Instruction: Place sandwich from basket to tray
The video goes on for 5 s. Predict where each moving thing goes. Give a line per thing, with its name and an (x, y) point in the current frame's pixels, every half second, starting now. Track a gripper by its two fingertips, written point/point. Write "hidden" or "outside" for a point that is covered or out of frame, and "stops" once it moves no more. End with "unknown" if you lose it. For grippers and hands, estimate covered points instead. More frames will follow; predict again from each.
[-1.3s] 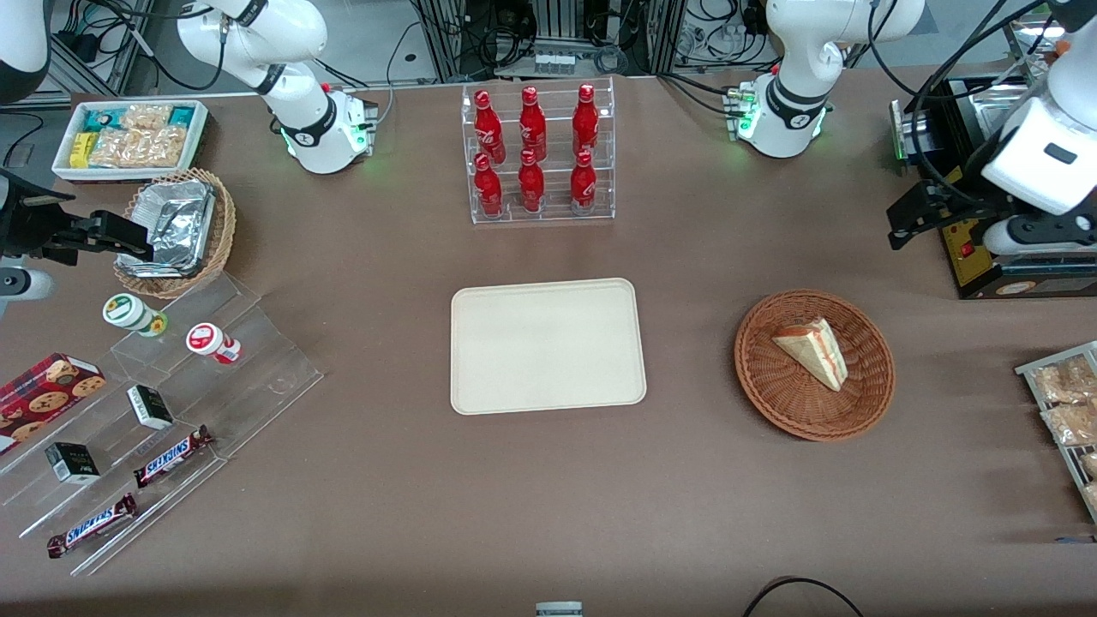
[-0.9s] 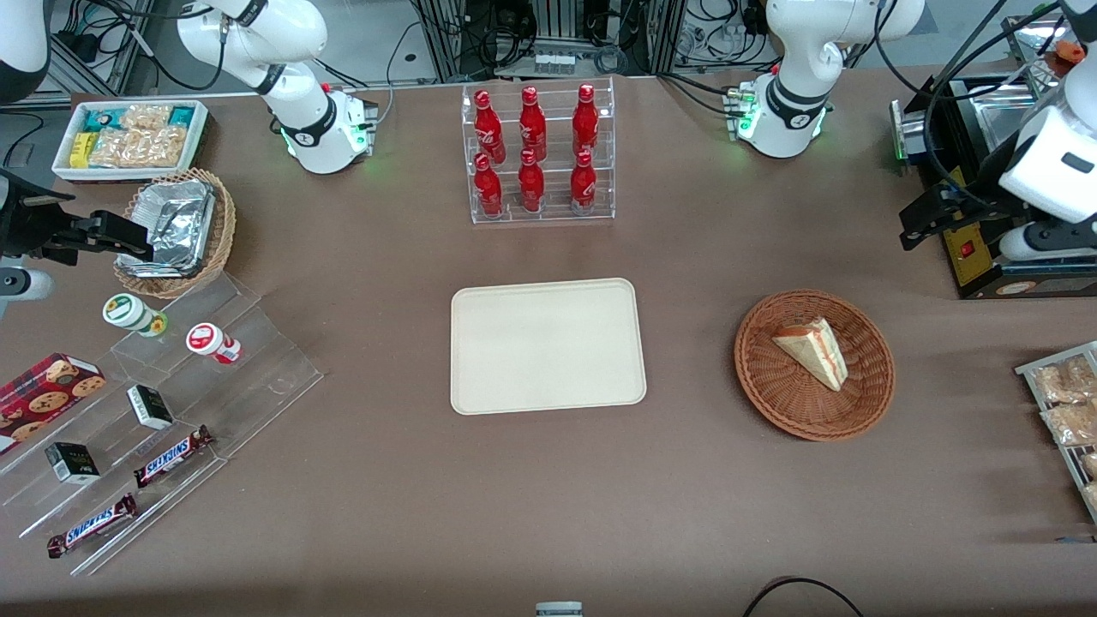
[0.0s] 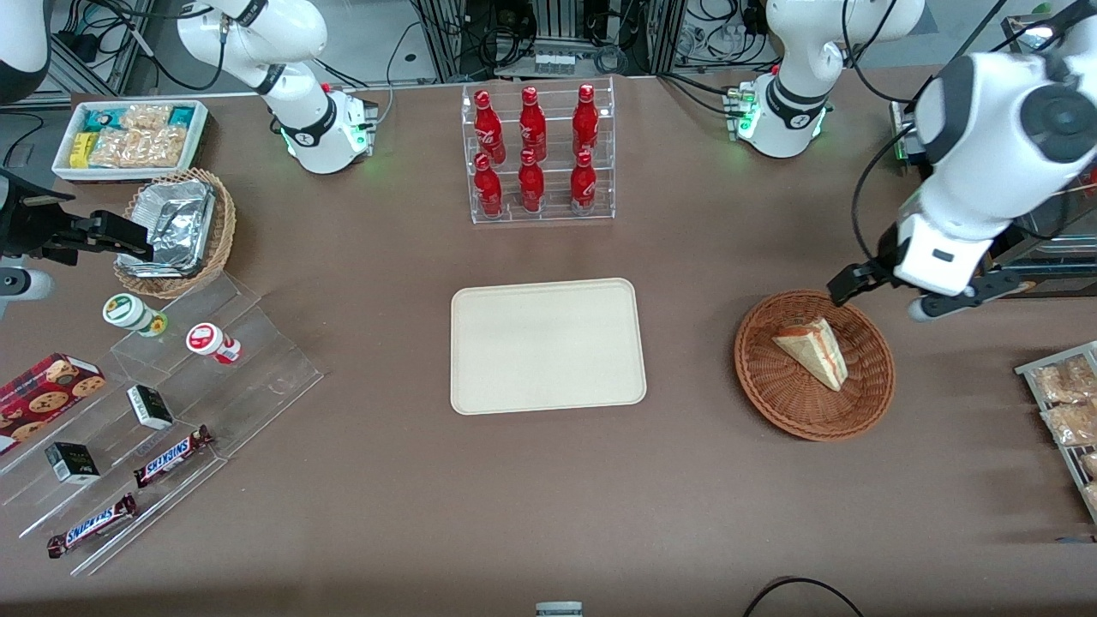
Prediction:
triangular sandwich: (814, 351) (814, 351) (814, 351) (814, 351) (814, 351) (817, 355) (852, 350) (787, 350) (673, 343) (598, 339) (572, 339)
gripper: (837, 301)/(889, 283) (808, 309)/(853, 289) (812, 338)/(853, 316) (806, 347)/(844, 325) (802, 350)/(833, 333) (811, 347)/(822, 341) (849, 336)/(856, 333) (787, 328)/(796, 326) (655, 306)/(663, 306) (593, 312)/(600, 312) (557, 322)/(564, 323)

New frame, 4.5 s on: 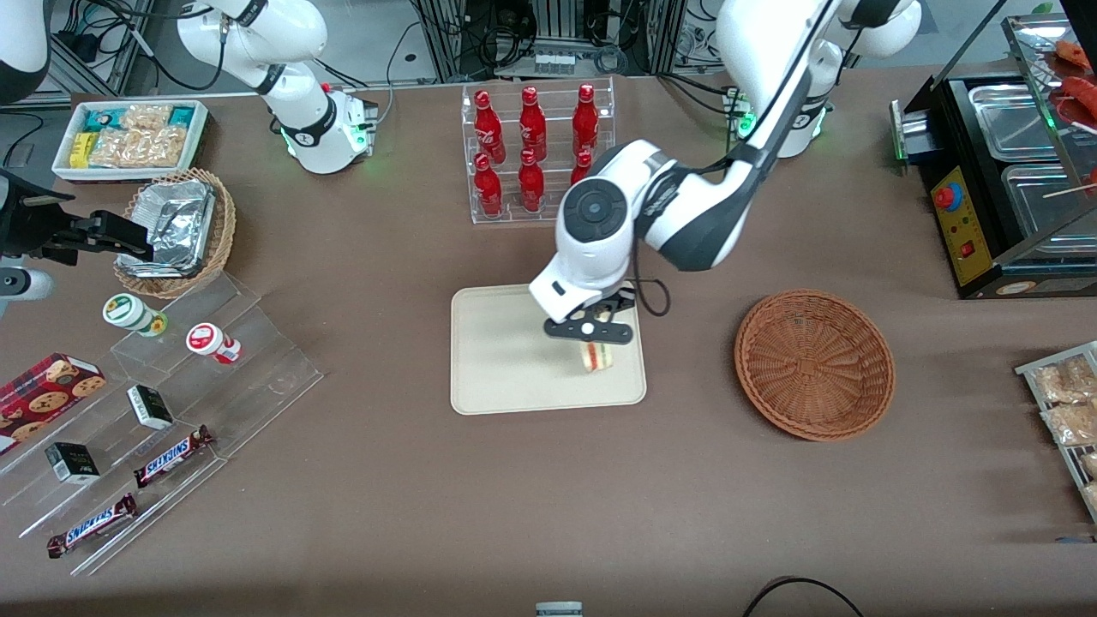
triangular sandwich: (595, 339) (571, 339) (551, 338) stops
gripper: (590, 312)/(598, 313) (556, 321)/(563, 322) (547, 323)/(554, 324) (534, 320)/(556, 324) (524, 324)/(571, 330) (583, 325)/(641, 322) (706, 304)/(769, 296) (832, 282)/(900, 278) (901, 277)/(973, 276) (966, 267)/(1042, 266) (1002, 260)/(1078, 257)

